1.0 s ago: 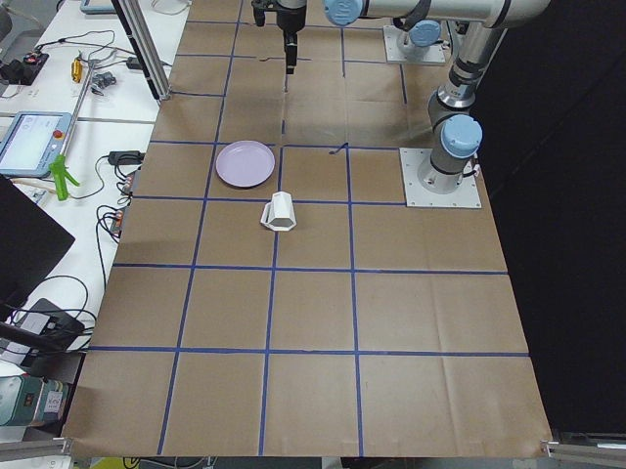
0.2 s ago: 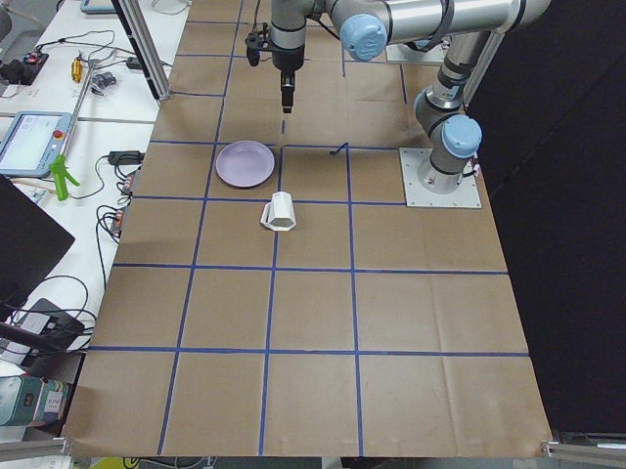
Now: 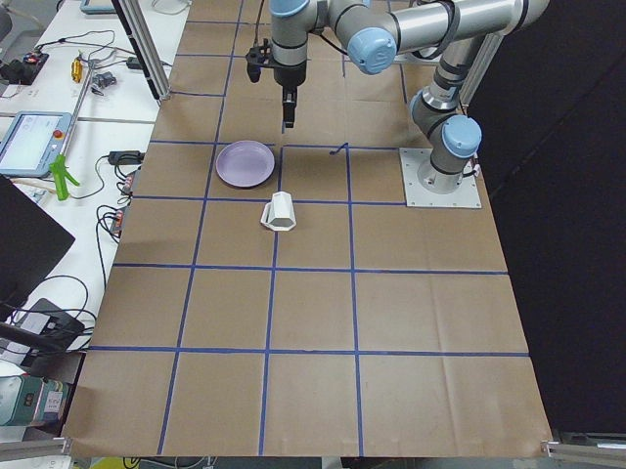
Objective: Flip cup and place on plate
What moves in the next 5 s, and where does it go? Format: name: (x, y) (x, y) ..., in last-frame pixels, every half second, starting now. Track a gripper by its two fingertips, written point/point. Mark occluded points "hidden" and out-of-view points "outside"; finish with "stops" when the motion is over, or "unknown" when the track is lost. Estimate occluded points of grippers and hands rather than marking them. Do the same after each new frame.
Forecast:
white faceted cup: (279, 212) (279, 212) (279, 212) (279, 212) (279, 212) (278, 209) (277, 206) (268, 189) (255, 166) (249, 158) (242, 149)
black robot gripper: (289, 128)/(289, 119) (293, 175)/(293, 167) (298, 222)/(297, 216) (291, 221)/(290, 222) (282, 216)/(282, 225) (278, 212)/(279, 221) (276, 209)/(276, 215) (264, 193)/(265, 195) (249, 172)/(251, 170) (248, 156)/(250, 153) (246, 139)/(249, 136)

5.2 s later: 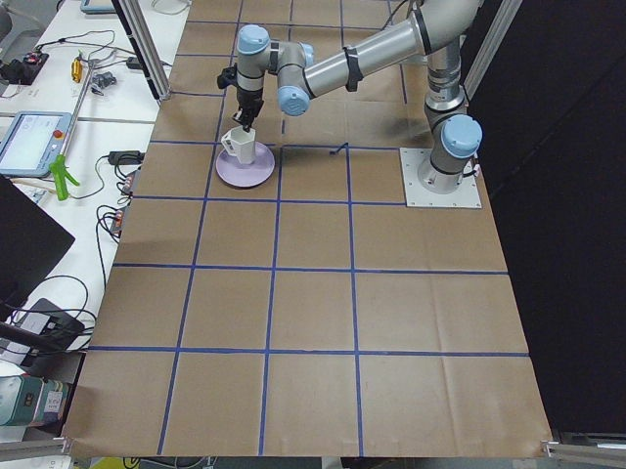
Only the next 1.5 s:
black robot gripper: (246, 132)/(248, 129) (246, 137)/(252, 132) (246, 142)/(256, 135) (245, 126)/(258, 113)

